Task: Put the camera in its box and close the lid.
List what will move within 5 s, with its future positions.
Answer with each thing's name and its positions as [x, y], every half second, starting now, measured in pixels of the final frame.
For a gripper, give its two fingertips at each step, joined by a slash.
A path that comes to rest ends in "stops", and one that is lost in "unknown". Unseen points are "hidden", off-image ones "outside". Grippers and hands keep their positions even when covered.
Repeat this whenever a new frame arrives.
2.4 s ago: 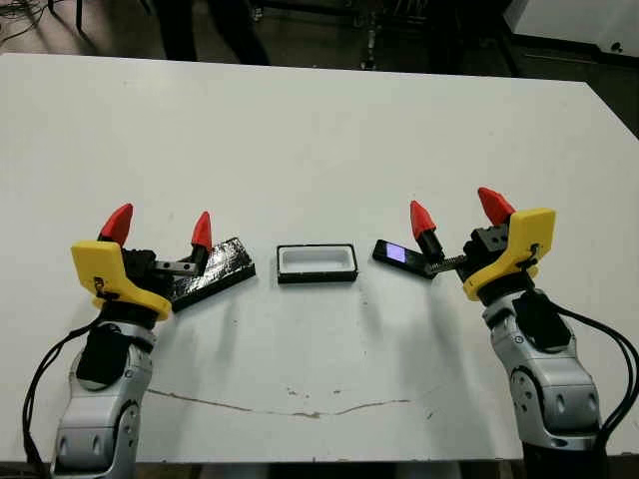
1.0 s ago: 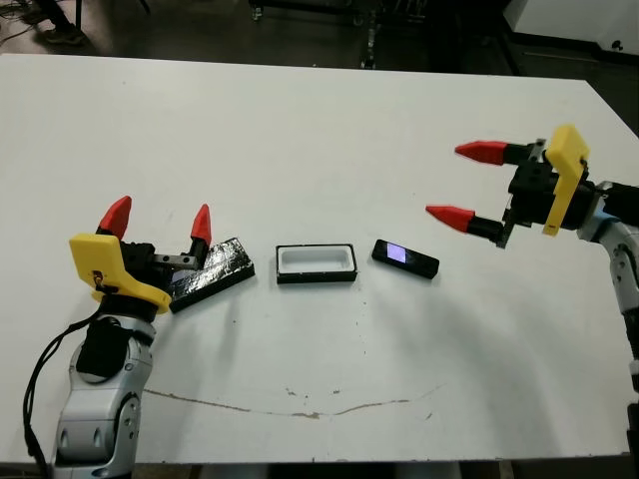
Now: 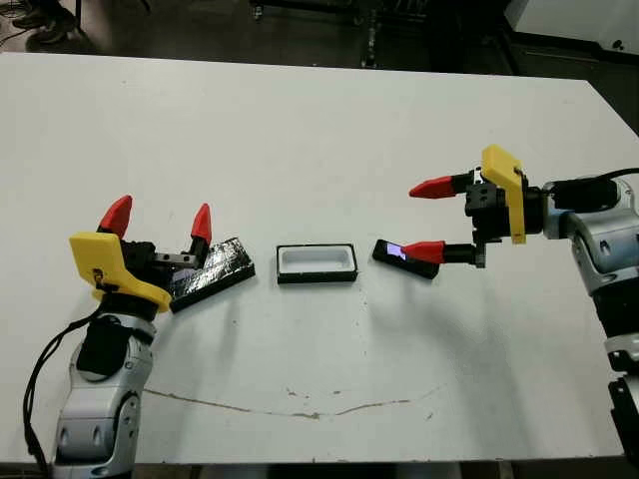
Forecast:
small black camera: [405, 258] [405, 258] [405, 258] [405, 258] [405, 258] [405, 258] [405, 259] [404, 236] [401, 207] [379, 196] [343, 209]
right gripper: [401, 249]/[409, 194] [403, 262]/[411, 208] [405, 274]/[414, 223] [405, 284]/[415, 235] [400, 284]/[413, 235] [399, 281]/[412, 236] [400, 274]/[409, 247] [399, 249]/[407, 227] [397, 219]/[406, 198] [377, 208]/[382, 184] [346, 223]/[345, 197]

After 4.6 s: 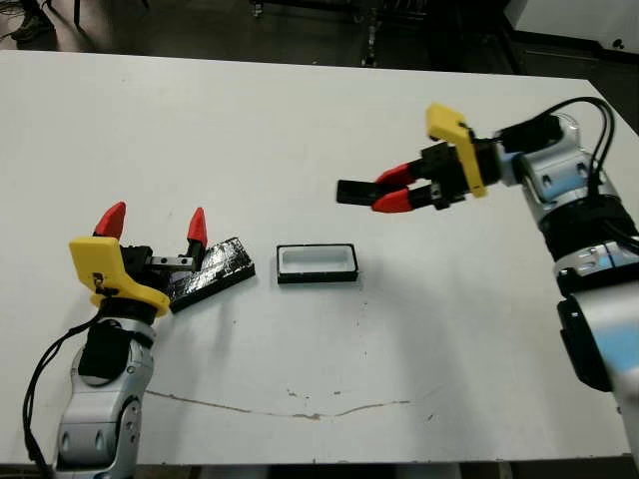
small black camera: [372, 196] [341, 214] [333, 236] [334, 247] [325, 252] [319, 255] [314, 255] [312, 256] [312, 256] [316, 260] [318, 260]
right gripper: [371, 208]/[375, 183] [345, 227]/[343, 201] [339, 248]/[335, 223] [339, 258]/[335, 235] [331, 263]/[326, 240] [325, 266]/[320, 242] [321, 266]/[316, 242] [318, 267]/[313, 243] [318, 267]/[313, 243] [321, 273]/[309, 241] [325, 254]/[314, 210]

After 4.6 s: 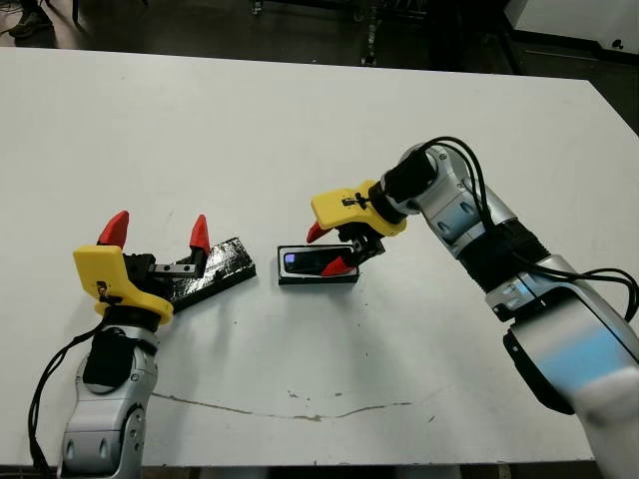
left gripper: [127, 212]/[203, 215] [126, 212]/[203, 215] [126, 213]/[203, 216] [118, 182]/[201, 203] [135, 173]/[209, 209] [170, 184]/[224, 229] [205, 194]/[239, 248] [218, 207]/[244, 265] [217, 221]/[242, 278] [216, 235]/[241, 291] [214, 233]/[239, 290]
right gripper: [321, 274]/[308, 241] [326, 249]/[316, 202] [331, 223]/[325, 164] [379, 174]/[398, 135] [413, 156]/[439, 132] [428, 161]/[446, 145] [444, 167]/[452, 158] [450, 170]/[455, 165] [448, 172]/[453, 167] [447, 175]/[452, 170] [447, 180]/[452, 175]

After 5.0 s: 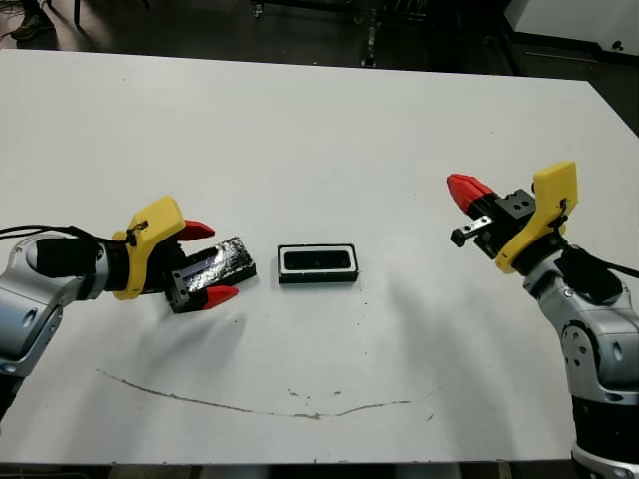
glossy black box lid: [205, 274] [205, 274] [205, 274] [205, 275] [207, 276] [206, 272] [204, 227] [236, 220] [264, 235] [268, 244] [271, 250]
left gripper: [214, 233]/[239, 290] [208, 239]/[233, 295] [201, 246]/[227, 300] [197, 251]/[222, 301] [197, 256]/[219, 296] [194, 252]/[218, 290] [189, 209]/[218, 245] [225, 201]/[246, 240] [257, 217]/[273, 255] [263, 228]/[277, 266] [264, 234]/[275, 273]
right gripper: [447, 180]/[452, 175] [448, 182]/[453, 177] [449, 185]/[454, 180] [449, 187]/[454, 182] [448, 187]/[453, 182] [447, 188]/[452, 183] [445, 189]/[450, 184] [443, 192]/[449, 187] [441, 195]/[446, 190] [438, 197]/[443, 192] [436, 200]/[441, 195]

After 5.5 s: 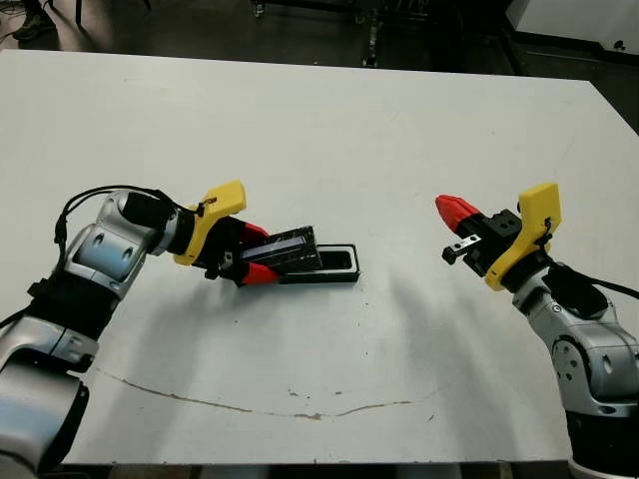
glossy black box lid: [276, 253] [280, 257] [289, 257] [306, 257] [318, 258] [325, 259] [329, 260] stops
left gripper: [269, 237]/[280, 276] [271, 238]/[283, 280] [280, 238]/[292, 280] [297, 238]/[309, 280] [309, 238]/[320, 281] [317, 239]/[327, 283] [322, 238]/[332, 284] [325, 238]/[334, 284] [330, 237]/[336, 285] [336, 232]/[341, 285] [338, 229]/[341, 285]

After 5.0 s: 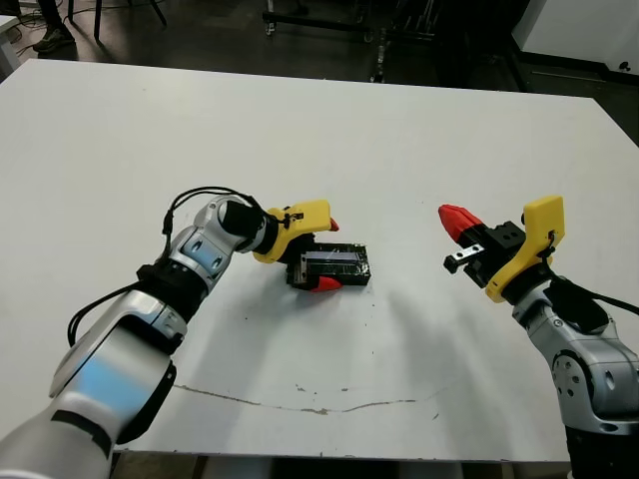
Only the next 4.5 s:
glossy black box lid: [329, 263] [313, 262] stops
left gripper: [338, 229]/[341, 285] [318, 229]/[324, 287] [260, 245]/[263, 305] [221, 192]/[241, 241] [183, 138]/[220, 177] [270, 147]/[290, 158] [319, 233]/[324, 236] [270, 206]/[275, 209] [220, 180]/[226, 182] [170, 154]/[177, 156]
right gripper: [438, 210]/[443, 205] [440, 207]/[445, 202] [441, 206]/[446, 201] [441, 206]/[446, 201] [441, 207]/[446, 202] [444, 208]/[449, 203] [445, 208]/[450, 203] [448, 204]/[453, 199] [450, 200]/[456, 195] [452, 196]/[458, 192]

